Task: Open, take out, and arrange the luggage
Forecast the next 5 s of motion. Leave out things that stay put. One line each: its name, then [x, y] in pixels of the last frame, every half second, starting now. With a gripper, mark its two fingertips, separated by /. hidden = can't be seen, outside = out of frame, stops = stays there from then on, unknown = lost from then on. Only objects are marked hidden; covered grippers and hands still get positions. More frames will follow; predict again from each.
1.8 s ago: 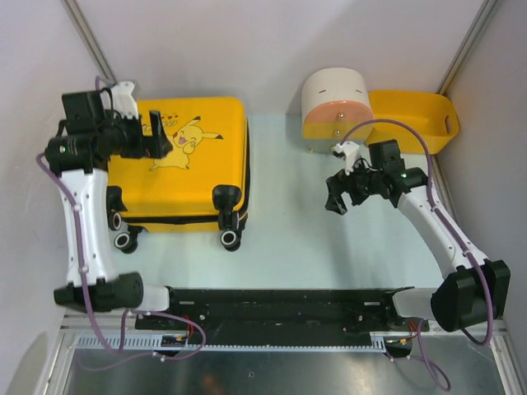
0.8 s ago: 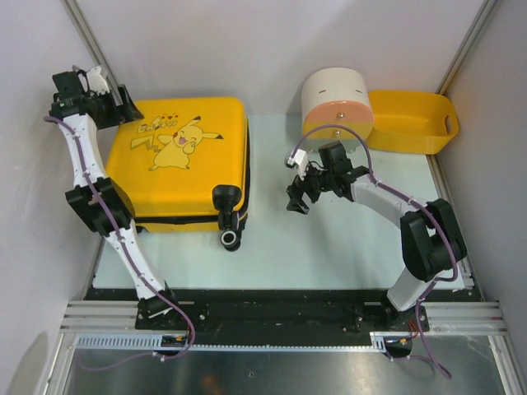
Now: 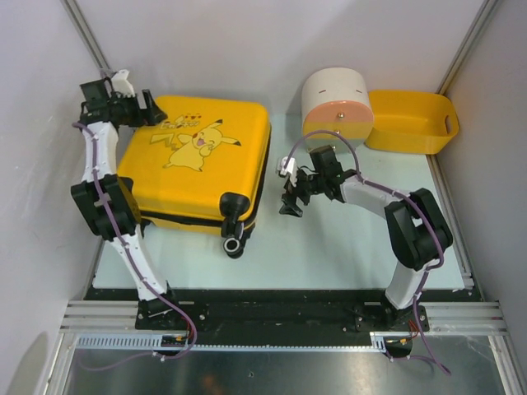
yellow Pikachu suitcase: [196, 168] [198, 169] [193, 168] [192, 168] [191, 168] [196, 166] [197, 164] [196, 170] [204, 170] [210, 169] [208, 169]
robot's left gripper: [148, 118]/[168, 117] [144, 119]/[166, 113] [144, 177]/[166, 166] [145, 180]/[167, 170] [139, 202]/[154, 185] [143, 196]/[153, 179] [140, 154]/[156, 142] [142, 145]/[160, 137] [177, 134]/[195, 131] [126, 150]/[152, 144] [141, 175]/[161, 165]
robot's right gripper: [279, 212]/[284, 189] [254, 219]/[261, 197] [240, 222]/[246, 200] [263, 112]/[282, 101] [247, 114]/[261, 111] [250, 129]/[258, 130] [257, 173]/[268, 168] [264, 240]/[267, 226] [285, 235]/[287, 217] [222, 258]/[222, 235] [263, 167]/[277, 149]

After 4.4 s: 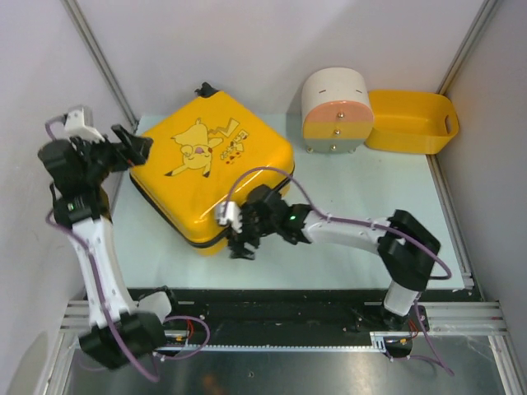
yellow Pikachu suitcase: [210, 169] [209, 169] [207, 169] [203, 172] [197, 181] stops
robot's left gripper: [123, 144]/[149, 138] [141, 175]/[161, 164] [141, 180]/[161, 169] [132, 153]/[151, 141] [142, 141]/[162, 133] [150, 137]/[171, 137] [160, 157]/[179, 158] [162, 159]/[181, 159] [163, 162]/[182, 162] [163, 163]/[181, 162] [111, 206]/[122, 186]
robot's right gripper: [230, 254]/[231, 231] [258, 177]/[271, 157] [264, 151]/[278, 146] [252, 187]/[264, 178] [271, 218]/[279, 204] [291, 184]/[297, 166] [282, 179]/[284, 170] [279, 175]/[280, 168] [275, 169]/[276, 166] [274, 170]/[275, 168] [271, 169]/[271, 169]

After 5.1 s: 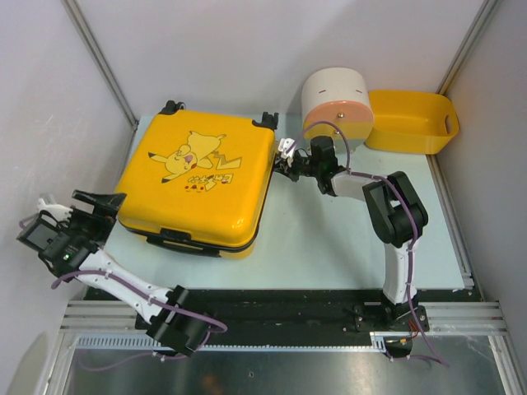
yellow Pikachu suitcase: [199, 181] [195, 174] [186, 166] [186, 166] [187, 166] [188, 166] [186, 168] [184, 172] stops
robot's left gripper: [114, 217]/[122, 195] [114, 196]/[127, 175] [144, 141]/[169, 139] [185, 145]/[207, 152] [223, 141]/[242, 156] [259, 128]/[277, 147] [271, 141]/[277, 151] [263, 166]/[268, 177] stops
robot's right gripper: [271, 169]/[271, 169] [267, 172]/[267, 172] [249, 194]/[249, 194] [271, 177]/[271, 177] [276, 172]/[276, 172] [276, 173]/[276, 173] [273, 178]/[273, 178] [267, 197]/[267, 197] [270, 183]/[270, 183] [264, 175]/[264, 175] [252, 157]/[252, 157]

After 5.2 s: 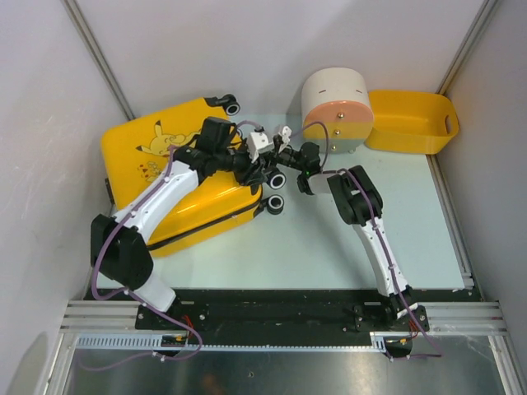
yellow Pikachu suitcase: [183, 175] [183, 177] [183, 177] [183, 179] [183, 180] [183, 180] [183, 180] [184, 177] [192, 175] [206, 182] [206, 182]
robot's left gripper: [262, 170]/[265, 179] [168, 149]/[192, 154] [132, 186]/[157, 177] [150, 163]/[170, 159] [158, 156]/[180, 153] [117, 202]/[141, 187] [123, 243]/[143, 218] [136, 236]/[153, 212] [131, 206]/[148, 186] [120, 184]/[143, 167] [126, 169]/[153, 159]
robot's right gripper: [249, 155]/[251, 151] [268, 165]/[277, 152] [265, 201]/[274, 195] [271, 223]/[276, 220] [282, 233]/[288, 227] [282, 205]/[287, 177] [265, 210]/[264, 179] [260, 213]/[257, 190] [246, 217]/[244, 202] [213, 270]/[212, 246] [267, 230]/[275, 213]

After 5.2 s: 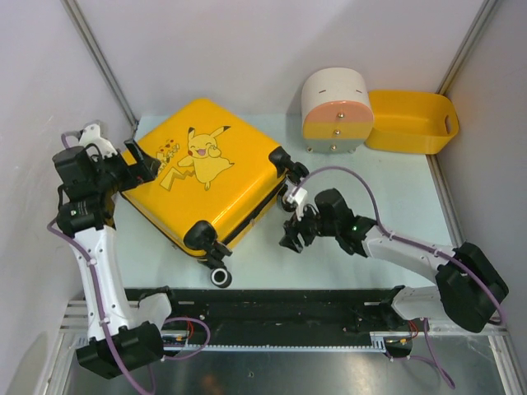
yellow Pikachu suitcase: [206, 182] [206, 182] [206, 182] [206, 182] [206, 182] [209, 182] [212, 181] [212, 180] [212, 180] [210, 176] [207, 171]
robot's left gripper: [131, 169]/[158, 161] [140, 172]/[165, 163] [145, 171]/[169, 163] [147, 170]/[171, 163] [146, 172]/[169, 165] [141, 173]/[164, 165] [136, 164]/[160, 157] [224, 175]/[240, 196] [260, 228]/[264, 249] [238, 243]/[238, 257] [233, 236]/[233, 247]
robot's right gripper: [279, 243]/[288, 228] [256, 244]/[263, 228] [245, 229]/[252, 217] [247, 226]/[248, 224] [256, 217]/[256, 217] [274, 201]/[274, 201] [292, 188]/[292, 188] [293, 186]/[293, 186] [292, 186]/[292, 186] [293, 191]/[293, 191] [297, 176]/[297, 176]

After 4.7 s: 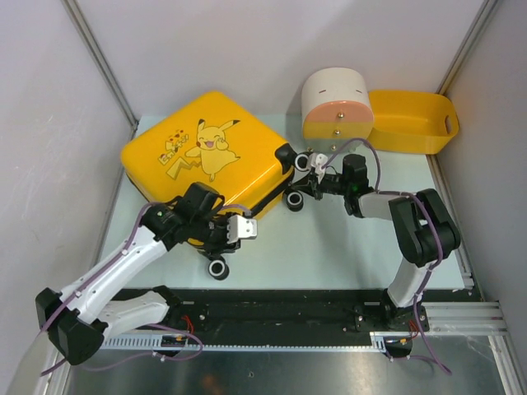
robot's left gripper: [232, 238]/[233, 251] [232, 236]/[232, 247] [233, 236]/[232, 247] [229, 234]/[228, 254] [177, 166]/[197, 183] [130, 185]/[155, 178] [133, 194]/[156, 183] [139, 188]/[157, 177] [148, 156]/[167, 150] [153, 127]/[176, 126] [173, 164]/[197, 172]
robot's right gripper: [293, 184]/[293, 184] [299, 165]/[299, 165] [293, 152]/[293, 152] [283, 151]/[292, 137] [290, 155]/[301, 136] [308, 165]/[320, 142] [291, 163]/[301, 144] [275, 180]/[281, 166] [272, 221]/[277, 209] [266, 252]/[266, 230] [286, 216]/[294, 201]

